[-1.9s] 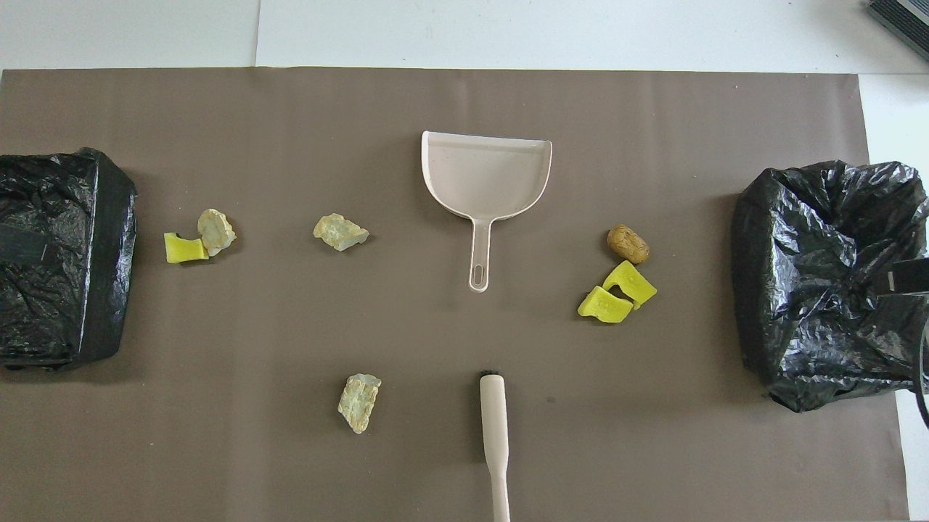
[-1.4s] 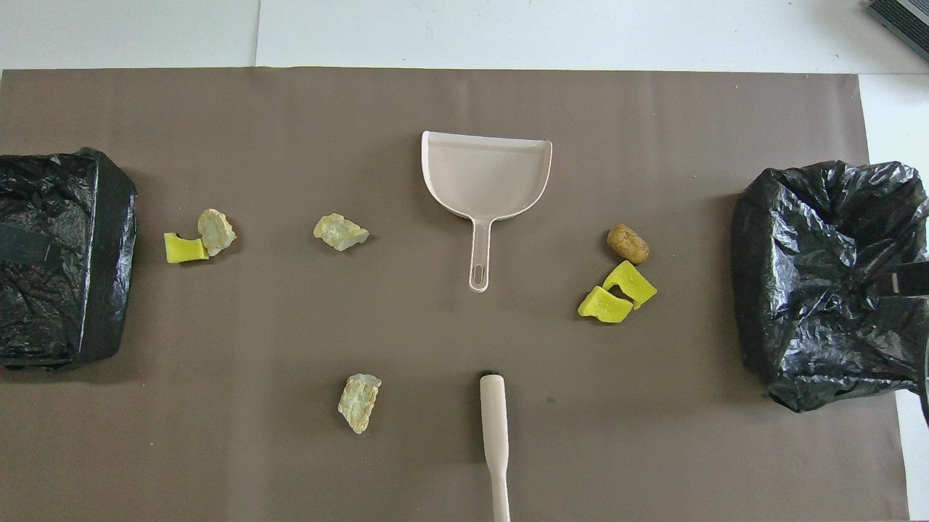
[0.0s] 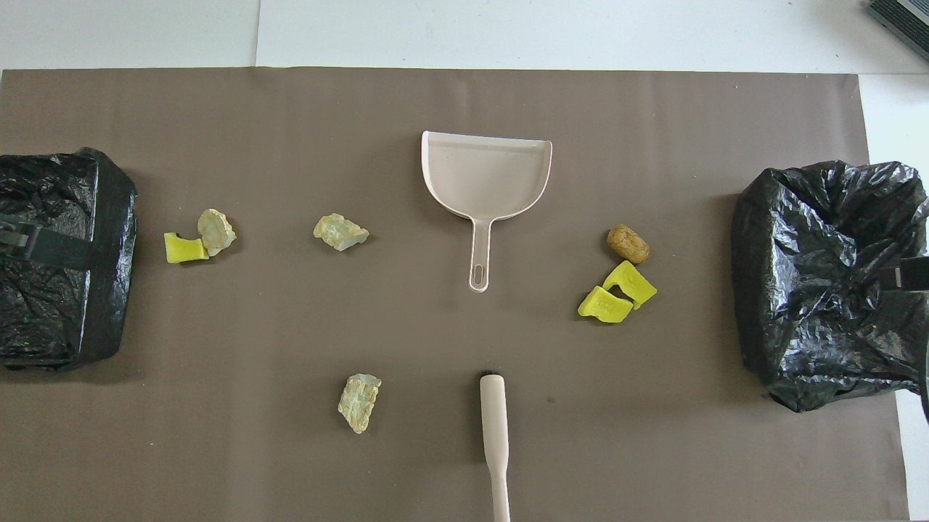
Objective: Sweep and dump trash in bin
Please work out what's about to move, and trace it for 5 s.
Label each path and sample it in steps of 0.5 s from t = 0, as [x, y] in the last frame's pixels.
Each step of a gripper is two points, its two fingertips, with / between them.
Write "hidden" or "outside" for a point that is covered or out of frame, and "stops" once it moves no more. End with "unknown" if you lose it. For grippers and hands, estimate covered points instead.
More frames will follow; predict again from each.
beige hand brush: [495, 449] [495, 449] [495, 449] [495, 449] [495, 449] [495, 449] [495, 449] [495, 449] [486, 433] [428, 383] [316, 307]
robot's left gripper: [88, 258]/[0, 238] [164, 309]/[81, 283] [280, 371]/[200, 346] [402, 416]/[331, 394] [474, 471]/[407, 452] [519, 509]/[459, 493] [524, 513]/[467, 499] [519, 512]/[475, 504] [504, 499]/[489, 498] [441, 436]/[425, 437] [338, 349]/[321, 352]
robot's right gripper: outside/[887, 277] outside/[887, 277] outside/[887, 277] outside/[887, 277] outside/[887, 277] outside/[888, 283] outside/[885, 287] outside/[882, 287] outside/[874, 289] outside/[889, 299] [820, 258]/[744, 262]

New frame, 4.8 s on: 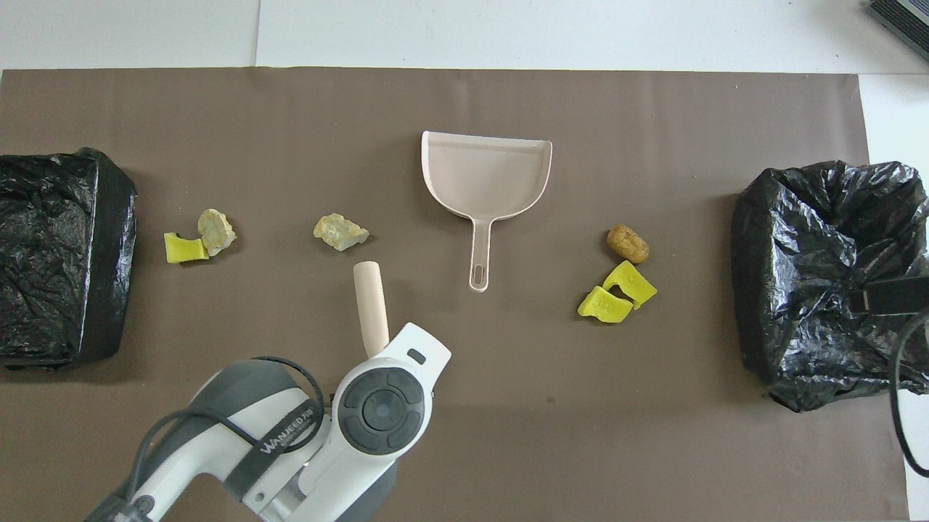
beige dustpan: [486, 186] [486, 186] [486, 186] [486, 186] [486, 186] [487, 188] [550, 192] [566, 243] [525, 295] [501, 316] [499, 320]
beige hand brush: [377, 348] [252, 265] [151, 234] [141, 260] [166, 275] [240, 284] [288, 297] [285, 317] [304, 366] [340, 421] [366, 447]
pale food scrap: [216, 232] [216, 232] [216, 232] [216, 232] [220, 231] [296, 227] [346, 230] stops
pale food scrap: [341, 232] [341, 232] [341, 232] [341, 232] [341, 232] [351, 233] [377, 237] [386, 238] stops
yellow sponge piece: [184, 249] hidden [184, 249] [184, 249] [206, 258] [283, 271] [333, 288] [322, 292] [329, 311] [336, 349] [328, 378]
robot's left gripper: [392, 390]/[376, 393] [269, 306]/[252, 309] [150, 273]/[131, 275] [147, 298]/[129, 299] [160, 316]/[143, 315] [235, 320]/[220, 315] [293, 337]/[279, 331] [274, 351]/[258, 347] [321, 400]/[304, 403] [381, 459]/[367, 470] [407, 465]/[398, 480]
robot's right gripper: outside/[853, 298] [709, 238]/[641, 239] [559, 222]/[502, 217] [514, 238]/[461, 238] [513, 244]/[463, 246] [497, 248]/[480, 248] [594, 241]/[576, 247] [655, 291]/[642, 306] [610, 309]/[607, 327] [578, 326]/[575, 344] [580, 330]/[576, 348]

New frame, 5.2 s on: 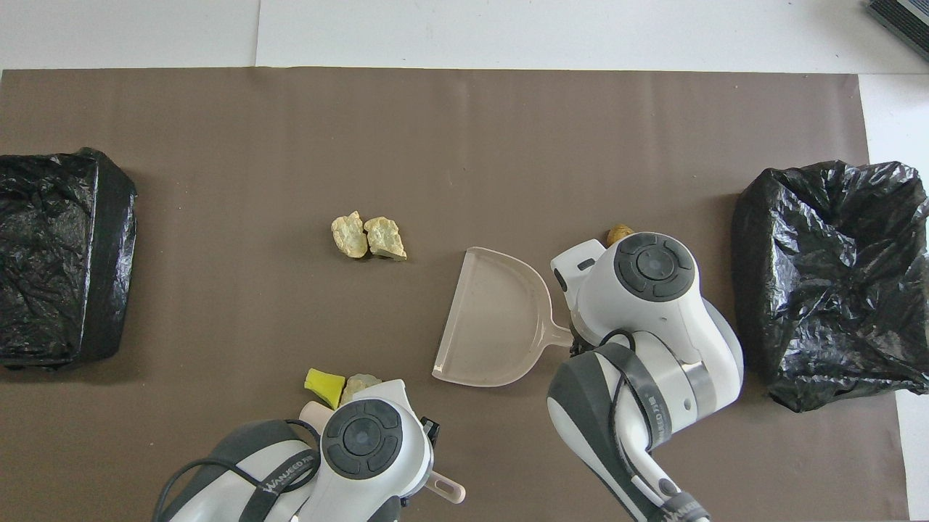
beige hand brush: [374, 451] [373, 399] [370, 364] [405, 366] [445, 366] [438, 336] [339, 273] [278, 240] [310, 265] [374, 311] [397, 331]
pale food scrap: [350, 235] [350, 235] [350, 235] [350, 235] [350, 235] [350, 235] [350, 235] [350, 235] [374, 250] [437, 297] [459, 321]
pale food scrap: [385, 238] [385, 238] [385, 238] [385, 238] [385, 238] [385, 238] [385, 238] [385, 238] [406, 245] [464, 268] [490, 280]
pale food scrap: [359, 402] [371, 360] [390, 324] [439, 314] [480, 314] [493, 299] [493, 300] [498, 309] [498, 316] [502, 322] [506, 333]
yellow sponge piece: [325, 386] [321, 341] [347, 289] [418, 270] [440, 271] [447, 271] [447, 271] [447, 271] [453, 275] [485, 290] [509, 304]
robot's left gripper: [419, 464]/[411, 480] [416, 410]/[408, 424] [397, 388]/[384, 396] [414, 403]/[399, 404] [455, 417]/[440, 411] [433, 381]/[419, 374] [321, 298]/[306, 292] [241, 276]/[228, 269] [294, 300]/[283, 291] [354, 346]/[345, 335] [403, 384]/[392, 374]
robot's right gripper: [579, 331]/[575, 348] [578, 331]/[573, 349] [578, 332]/[573, 349] [577, 332]/[572, 350] [579, 337]/[574, 354] [579, 337]/[574, 354] [581, 343]/[577, 361] [579, 347]/[574, 364] stops

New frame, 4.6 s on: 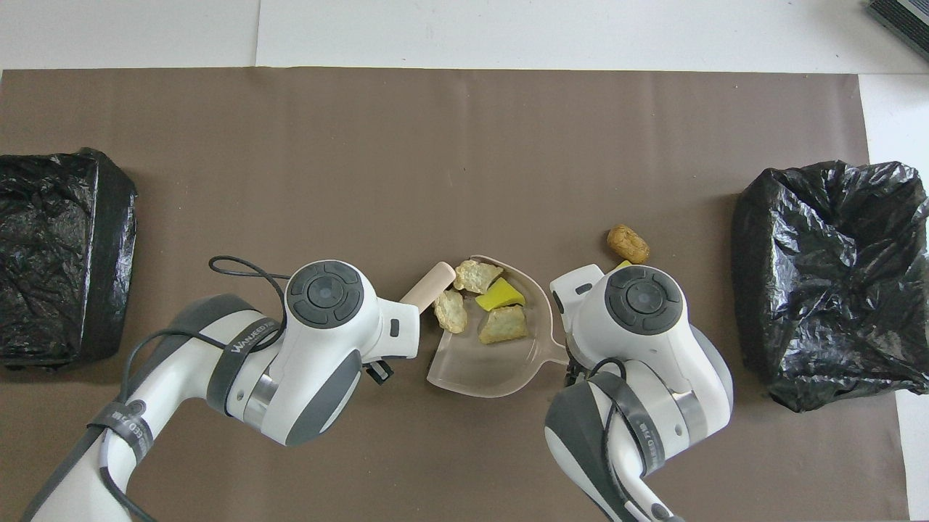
beige dustpan: [498, 332] [498, 332] [510, 321] [530, 302] [640, 257] [807, 240] [898, 273] [912, 291] [916, 272] [921, 260] [891, 247]
beige hand brush: [388, 323] [400, 333] [398, 341] [385, 346] [412, 384] [449, 435] [456, 454] stops
pale food scrap: [450, 310] [462, 324] [478, 320] [498, 300] [602, 253] [768, 237] [860, 282] [831, 327] [813, 335] stops
pale food scrap: [476, 276] [494, 282] [514, 273] [536, 254] [649, 207] [821, 186] [893, 221] [875, 254] [847, 262] stops
pale food scrap: [504, 325] [507, 336] [520, 331] [541, 313] [647, 270] [817, 254] [908, 285] [909, 311] [856, 323] [843, 325] [843, 325]
yellow sponge piece: [499, 296] [511, 306] [529, 300] [552, 282] [661, 240] [830, 221] [910, 248] [903, 275] [869, 294] stops
robot's left gripper: [367, 358]/[357, 347] [405, 384]/[393, 375] [385, 362]/[370, 359] [380, 371]/[365, 371] [416, 415]/[400, 416] [470, 495]/[454, 497] [470, 514]/[455, 515] [483, 487]/[446, 486] [454, 357]/[396, 346] [346, 228]/[278, 216] [148, 227]/[63, 211]
robot's right gripper: [578, 350]/[572, 367] [577, 350]/[572, 367] [577, 350]/[572, 367] [586, 346]/[580, 363] [732, 274]/[723, 292] [921, 277]/[912, 296] outside outside outside outside outside

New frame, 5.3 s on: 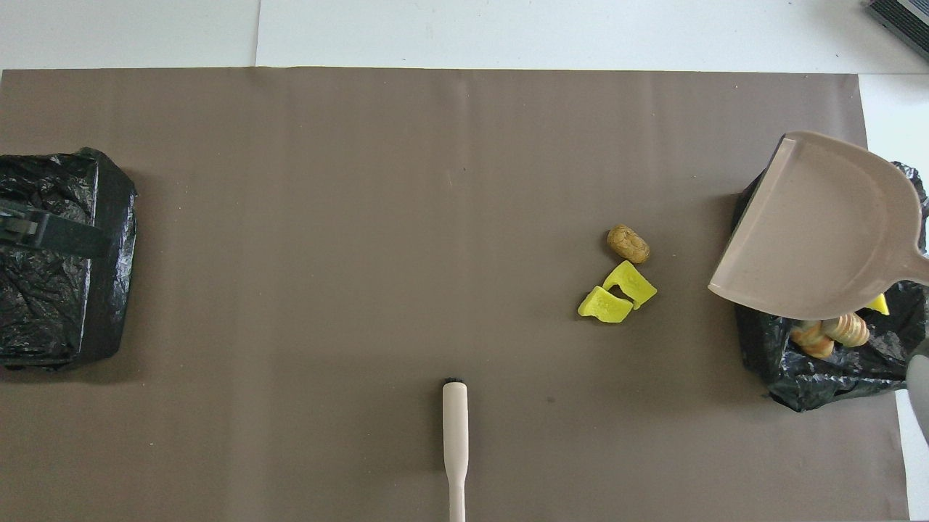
beige dustpan: [827, 233] [637, 215] [520, 192] [479, 186] [467, 187] stops
robot's left gripper: [100, 246]/[12, 228] [79, 249]/outside [43, 255]/outside [40, 259]/outside [57, 260]/outside [60, 249]/outside [195, 201]/[116, 176] [361, 210]/[299, 185] [460, 237]/[405, 220] [490, 257]/[441, 246] [473, 243]/[444, 238]
robot's right gripper: outside [695, 290]/[674, 302] [521, 263]/[501, 263] [455, 252]/[438, 247] [475, 262]/[443, 255] [541, 300]/[480, 288] [521, 423]/[456, 420] [507, 490]/[447, 490] [492, 517]/[435, 515] [484, 521]/[444, 520] [471, 520]/[455, 520]

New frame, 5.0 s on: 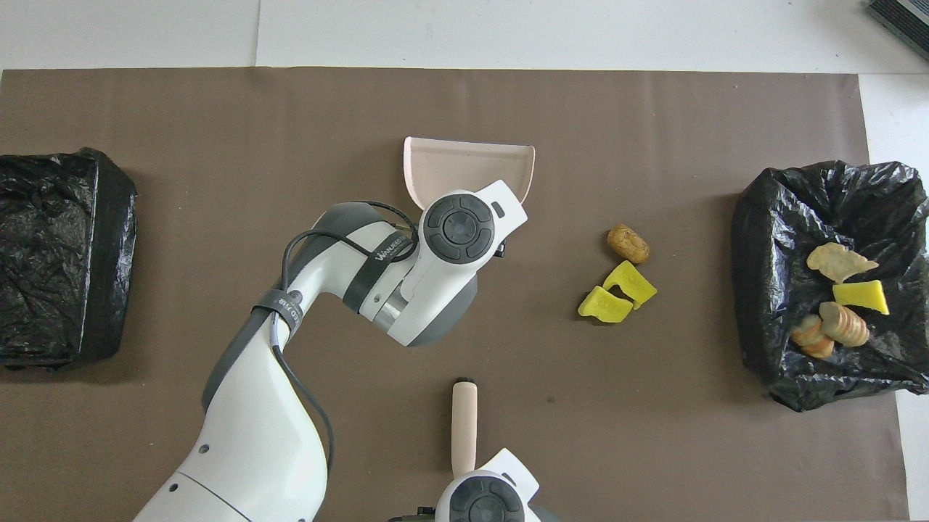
beige dustpan: [467, 191] [462, 178] [453, 168] [439, 207] [437, 255] [443, 280] [444, 284] [444, 283] stops
beige hand brush: [463, 455] [493, 447] [585, 412] [659, 365] [663, 347] [594, 364] [529, 360] [616, 307] [681, 254] [658, 273] [555, 318]
yellow sponge piece: [604, 306] [604, 306] [604, 306] [604, 306] [578, 308] [514, 314] [464, 316] [457, 316] stops
yellow sponge piece: [630, 283] [630, 283] [630, 283] [630, 283] [606, 288] [544, 301] [482, 298] [476, 294] stops
small brown potato: [627, 244] [627, 244] [627, 244] [627, 244] [627, 244] [627, 244] [627, 244] [627, 244] [627, 244] [614, 248] [512, 293]
robot's left gripper: [473, 244]/[444, 239] [458, 232]/[441, 228] [424, 218]/[408, 207] [384, 241]/[375, 224] [388, 285]/[384, 266] [387, 303]/[384, 285] stops
robot's right gripper: [471, 520]/[455, 520] [504, 515]/[488, 515] [601, 482]/[583, 482] [689, 413]/[672, 414] [706, 376]/[690, 379] [627, 398]/[612, 402] [533, 414]/[519, 417] [640, 355]/[625, 359] [707, 286]/[692, 292] [675, 307]/[661, 312] [563, 364]/[550, 369]

